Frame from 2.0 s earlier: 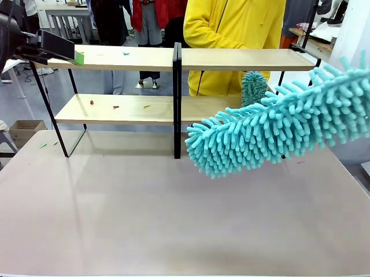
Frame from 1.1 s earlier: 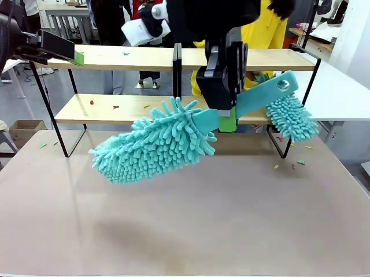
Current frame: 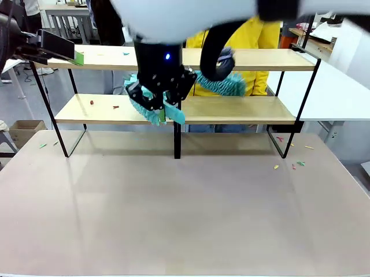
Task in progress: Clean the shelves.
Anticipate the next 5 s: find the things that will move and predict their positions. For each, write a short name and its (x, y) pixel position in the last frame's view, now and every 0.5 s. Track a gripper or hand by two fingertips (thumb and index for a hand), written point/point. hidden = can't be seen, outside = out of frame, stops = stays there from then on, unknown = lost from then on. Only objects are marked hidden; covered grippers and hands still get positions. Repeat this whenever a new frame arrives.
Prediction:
turquoise duster with flat handle: (154, 103) (152, 107) (150, 108) (138, 108) (120, 108) (99, 108) (65, 104) (53, 102) (61, 103) (120, 113) (192, 125)
turquoise fluffy duster: (216, 82) (187, 126) hidden hidden (165, 127) hidden (172, 2) hidden hidden hidden (90, 24)
crumpled red paper scrap: (91, 103) (91, 103) (91, 103) hidden hidden hidden (49, 155) (51, 156) (56, 157) stops
thin red paper scrap: (116, 107) (116, 107) (116, 107) hidden hidden hidden hidden hidden (43, 161) stops
hand on the right: (249, 126)/(251, 128) (234, 126)/(236, 128) (232, 128)/(235, 131) (228, 129)/(231, 132) (221, 128)/(224, 132) (224, 128)/(224, 132) (228, 128)/(226, 132) (227, 128)/(226, 132) (228, 128)/(226, 132) outside outside
robot's right gripper: (166, 122)/(161, 123) (165, 127)/(160, 129) (157, 122)/(153, 123) (146, 133)/(142, 133) (127, 131)/(123, 131) (104, 129)/(100, 128) (72, 129)/(67, 127) (66, 119)/(61, 117) (69, 122)/(65, 119) (113, 132)/(107, 130) (200, 148)/(194, 146)

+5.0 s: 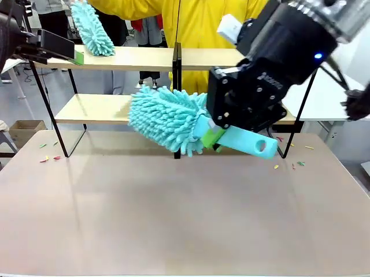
turquoise duster with flat handle: (192, 125) (225, 94) hidden hidden hidden (358, 36) (340, 119) (322, 202) (301, 216) (279, 213) (258, 209)
turquoise fluffy duster: (90, 24) (58, 36) (60, 18) (97, 37) (140, 93) (167, 127) (167, 127) (168, 127) (173, 127) (180, 127) (186, 127)
hand on the left: (77, 1)/(72, 2) (49, 5)/(40, 6) outside outside outside (162, 128)/(159, 132) outside outside outside outside outside
hand on the right: outside (226, 127)/(224, 131) (225, 127)/(223, 131) (225, 127)/(225, 132) (225, 128)/(227, 132) (226, 128)/(229, 132) (228, 127)/(231, 131) (230, 127)/(232, 129) (232, 127)/(234, 129) (234, 127)/(235, 129) (236, 127)/(237, 130)
robot's left gripper: (77, 72)/(47, 71) (77, 72)/(47, 71) (77, 72)/(47, 71) (77, 72)/(47, 71) (77, 72)/(47, 71) (77, 72)/(47, 71) (104, 92)/(82, 95) (77, 133)/(80, 153) (44, 186)/(63, 208) (43, 173)/(63, 194) (43, 173)/(63, 194)
robot's right gripper: (200, 148)/(194, 146) (209, 126)/(203, 123) outside outside outside outside outside outside (336, 223)/(336, 222) (317, 217)/(318, 209) (347, 183)/(344, 169)

